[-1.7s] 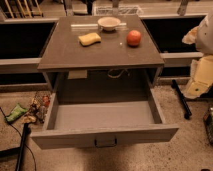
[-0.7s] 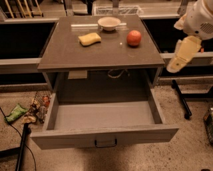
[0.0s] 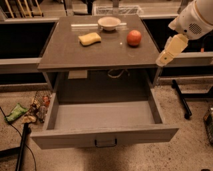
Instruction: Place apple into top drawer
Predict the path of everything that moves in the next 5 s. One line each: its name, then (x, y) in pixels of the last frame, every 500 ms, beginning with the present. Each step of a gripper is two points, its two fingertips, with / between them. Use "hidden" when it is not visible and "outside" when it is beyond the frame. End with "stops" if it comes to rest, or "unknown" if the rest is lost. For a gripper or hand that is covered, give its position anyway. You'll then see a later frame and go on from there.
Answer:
robot gripper: (159, 65)/(158, 59) (149, 63)/(149, 58) (140, 58)/(140, 54) (134, 52)/(134, 49) (129, 48)/(129, 45) (125, 45)/(125, 42) (122, 44)/(123, 41) (122, 43)/(124, 39) (124, 42)/(129, 36) (126, 41)/(132, 34) (124, 42)/(130, 33)

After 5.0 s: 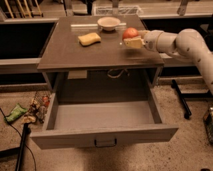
red apple: (130, 36) (128, 40) (126, 46) (124, 54) (122, 62) (122, 76) (123, 86) (123, 92) (122, 93) (119, 94) (118, 96)
robot gripper: (124, 42)/(130, 33) (123, 47)/(129, 36) (121, 54)/(127, 41) (120, 62)/(125, 48) (118, 71)/(123, 55) (118, 84)/(123, 69) (119, 94)/(124, 79) (119, 100)/(125, 85) (117, 100)/(123, 87) (115, 101)/(121, 90) (114, 102)/(120, 92)

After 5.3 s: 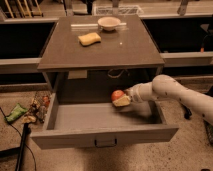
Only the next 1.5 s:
robot gripper: (113, 103)/(120, 93) (114, 102)/(119, 90) (117, 105)/(120, 89) (118, 108)/(123, 90)

